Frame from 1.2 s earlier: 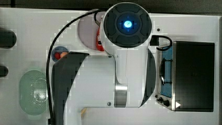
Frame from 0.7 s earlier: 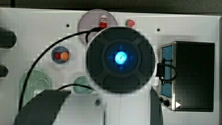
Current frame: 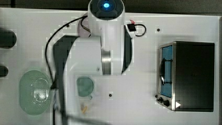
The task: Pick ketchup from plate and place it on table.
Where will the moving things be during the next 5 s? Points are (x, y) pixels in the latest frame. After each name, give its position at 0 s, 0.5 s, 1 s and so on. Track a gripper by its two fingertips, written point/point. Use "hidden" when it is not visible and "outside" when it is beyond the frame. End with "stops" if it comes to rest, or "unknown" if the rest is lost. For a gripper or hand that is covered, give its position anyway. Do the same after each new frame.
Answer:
red ketchup bottle: hidden hidden hidden (101, 34) (101, 32) (103, 29) hidden (133, 50) (130, 60) (125, 67) (121, 68)
gripper: (115, 57)/(97, 47) (114, 53)/(99, 49) (111, 42)/(97, 40) (108, 42)/(95, 41) (107, 40)/(97, 40) (109, 40)/(98, 39) (118, 40)/(104, 38) (134, 58)/(121, 53) (133, 78)/(122, 73) (126, 76)/(116, 72) (128, 74)/(114, 68)

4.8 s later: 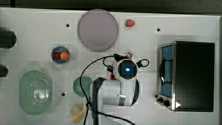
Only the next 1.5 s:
gripper: (127, 76)/(113, 71) (129, 75)/(114, 66) (125, 65)/(108, 53) (129, 70)/(109, 55)

